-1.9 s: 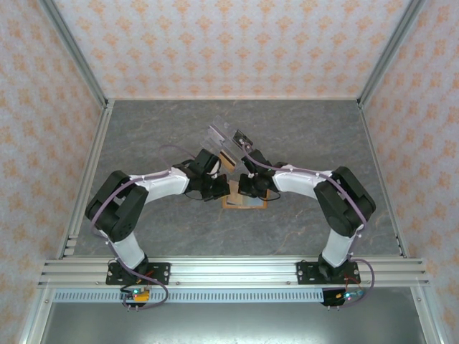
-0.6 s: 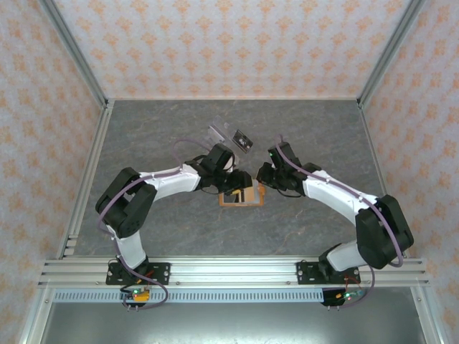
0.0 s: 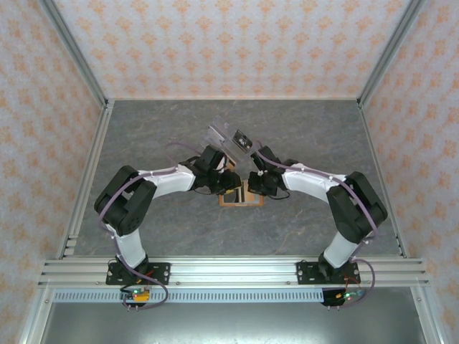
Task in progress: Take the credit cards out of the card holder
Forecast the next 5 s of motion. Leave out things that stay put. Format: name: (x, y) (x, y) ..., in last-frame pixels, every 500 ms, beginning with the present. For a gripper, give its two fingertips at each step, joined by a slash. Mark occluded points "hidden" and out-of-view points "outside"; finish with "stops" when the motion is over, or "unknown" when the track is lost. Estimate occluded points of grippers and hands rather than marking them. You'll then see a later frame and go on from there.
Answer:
gold credit card: (246, 191) (246, 191) (245, 191) (232, 188) (219, 159) (217, 144) (219, 137) (227, 145) (224, 153) (226, 156) (228, 157)
robot's left gripper: (235, 189)/(241, 186) (237, 191)/(242, 189) (239, 190)/(239, 190) (228, 184)/(228, 184) (212, 158)/(212, 158) (214, 138)/(214, 138) (210, 142)/(213, 138) (181, 168)/(201, 154) (173, 171)/(193, 157) stops
robot's right gripper: (252, 189)/(254, 190) (251, 192)/(253, 192) (251, 192)/(253, 192) (251, 190)/(254, 191) (234, 159)/(245, 165) (222, 139)/(226, 147) (223, 140)/(223, 140) (232, 148)/(232, 148) (229, 157)/(229, 157) stops

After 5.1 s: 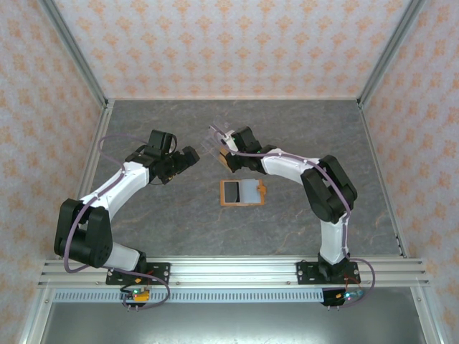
robot's left gripper: (175, 173)/(195, 159) (176, 173)/(196, 160) (181, 177)/(201, 164) (202, 188)/(220, 179) (219, 188)/(226, 184) (224, 188)/(228, 186) stops
robot's right gripper: (230, 158)/(231, 157) (228, 157)/(235, 153) (236, 168)/(245, 167) (237, 187)/(241, 189) (238, 188)/(242, 189) (239, 188)/(242, 189) (238, 190)/(242, 191) (238, 189)/(240, 190) (241, 190)/(241, 190) (243, 188)/(243, 188) (239, 185)/(240, 186)

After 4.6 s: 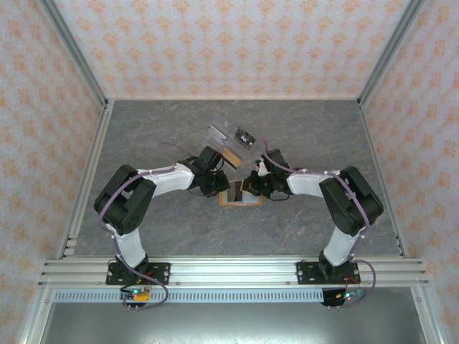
black credit card: (235, 191) (234, 191) (236, 189) (245, 172) (248, 142) (243, 129) (244, 132) (245, 136) stops
robot's left gripper: (225, 190)/(228, 189) (226, 190)/(228, 189) (226, 190)/(228, 189) (221, 182)/(230, 179) (180, 170)/(203, 160) (174, 173)/(198, 164) (175, 174)/(199, 166) (175, 176)/(199, 168) (175, 177)/(199, 169) (193, 183)/(216, 176) (217, 191)/(229, 188)
robot's right gripper: (242, 189)/(242, 189) (238, 185)/(240, 186) (239, 187)/(239, 187) (251, 171)/(251, 171) (251, 133)/(251, 133) (243, 124)/(243, 124) (246, 128)/(246, 128) (244, 130)/(247, 128) (244, 133)/(254, 128) (259, 157)/(273, 158) (255, 181)/(264, 183)

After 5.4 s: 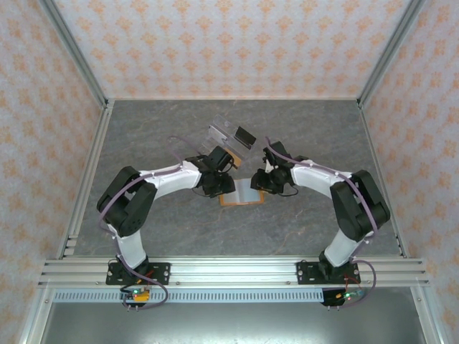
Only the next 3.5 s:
robot's left gripper: (222, 193)/(231, 190) (225, 194)/(232, 192) (233, 192)/(236, 191) (202, 173)/(221, 168) (132, 162)/(158, 150) (117, 172)/(143, 163) (133, 163)/(159, 160) (138, 162)/(163, 160)
robot's right gripper: (254, 187)/(261, 189) (251, 190)/(257, 191) (251, 189)/(256, 191) (265, 156)/(282, 160) (314, 134)/(341, 146) (330, 158)/(353, 170) (314, 155)/(339, 162) (311, 158)/(335, 164)

